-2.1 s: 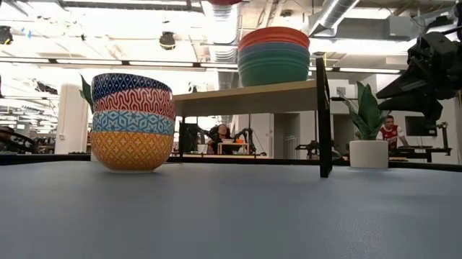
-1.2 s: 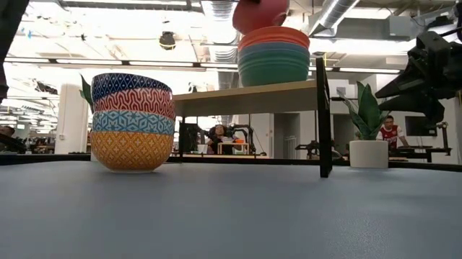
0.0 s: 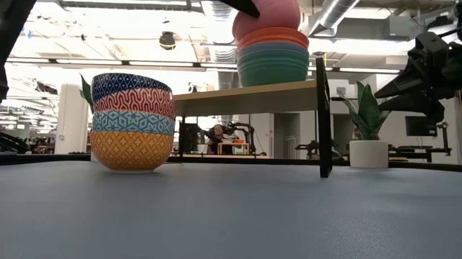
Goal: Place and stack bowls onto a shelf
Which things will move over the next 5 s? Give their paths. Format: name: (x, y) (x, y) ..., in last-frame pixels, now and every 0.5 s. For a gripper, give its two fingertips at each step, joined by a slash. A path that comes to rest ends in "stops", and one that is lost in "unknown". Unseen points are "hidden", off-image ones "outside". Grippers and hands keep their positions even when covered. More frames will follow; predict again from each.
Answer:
pink plastic bowl: (266, 21) (271, 28) (275, 32) (275, 32) (275, 32) (275, 49) stops
robot's left gripper: (259, 16)/(259, 16) (261, 19)/(258, 18) (267, 3)/(264, 1) outside (286, 1)/(286, 1) (284, 8)/(285, 8) outside outside outside (108, 37)/(102, 26) (120, 56)/(105, 48)

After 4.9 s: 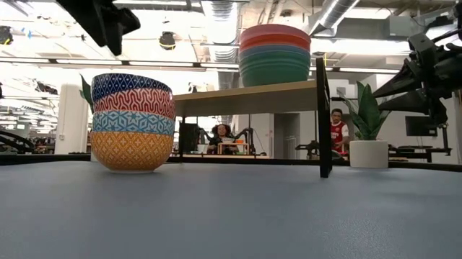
navy patterned bowl: (132, 100) (132, 100) (128, 100) (125, 90) (153, 49) (188, 45) (187, 63) (186, 82) (186, 86) stops
robot's left gripper: (119, 54)/(105, 46) (109, 75)/(92, 67) (107, 91)/(96, 88) (103, 80)/(102, 80) (147, 19)/(147, 19) (185, 49)/(185, 49) (182, 80)/(181, 80) (178, 80)/(177, 80) (179, 81)/(176, 80) (181, 78)/(174, 75) (182, 41)/(179, 32)

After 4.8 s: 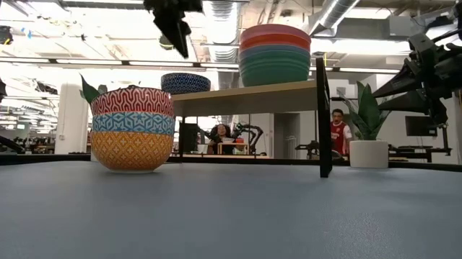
red patterned bowl: (132, 113) (132, 113) (132, 113) (132, 113) (132, 112) (132, 104) (144, 31) (170, 19) (183, 56) (186, 68) (186, 69)
robot's left gripper: (187, 58)/(183, 53) (150, 24)/(152, 7) (140, 55)/(132, 42) (137, 99)/(131, 89) (138, 105)/(135, 102) (126, 91)/(126, 90) (140, 12)/(140, 12) (170, 15)/(170, 15) (176, 53)/(176, 53) (176, 66)/(176, 66) (176, 66)/(176, 66)

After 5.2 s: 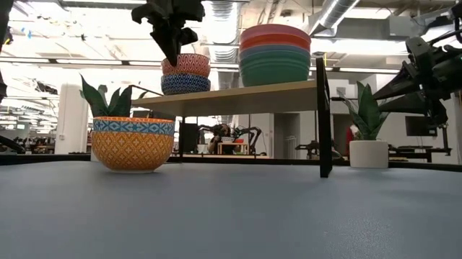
robot's left gripper: (176, 66)/(176, 66) (176, 65)/(176, 65) (175, 75)/(175, 75) (176, 76)/(174, 76) (177, 76)/(172, 75) (183, 57)/(178, 56) (194, 52)/(194, 52) (208, 26)/(208, 26) (202, 9)/(202, 9) (198, 42)/(198, 42) (189, 54)/(189, 54)

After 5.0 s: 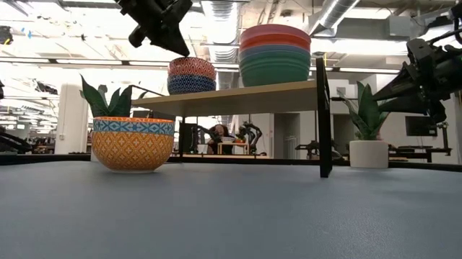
robot's left gripper: (189, 54)/(189, 54) (194, 53)/(194, 53) (193, 57)/(193, 57) (208, 62)/(208, 62) (197, 31)/(197, 31) (189, 61)/(189, 61) (185, 73)/(185, 73) (195, 59)/(195, 59) (188, 4)/(188, 3) (132, 68)/(123, 56) (118, 113)/(102, 104)

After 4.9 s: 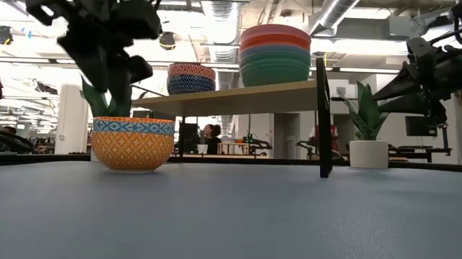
light blue patterned bowl: (134, 141) (133, 140) (128, 135) (132, 112) (153, 65) (174, 17) (181, 31) (187, 45) (192, 56) (192, 61) (191, 63)
robot's left gripper: (120, 102)/(104, 93) (107, 141)/(91, 135) (103, 131)/(101, 130) (116, 101)/(116, 101) (121, 5)/(121, 4) (170, 10)/(170, 10) (180, 43)/(180, 43) (185, 49)/(185, 49) (184, 51)/(184, 51) (185, 59)/(185, 59) (183, 60)/(182, 59)

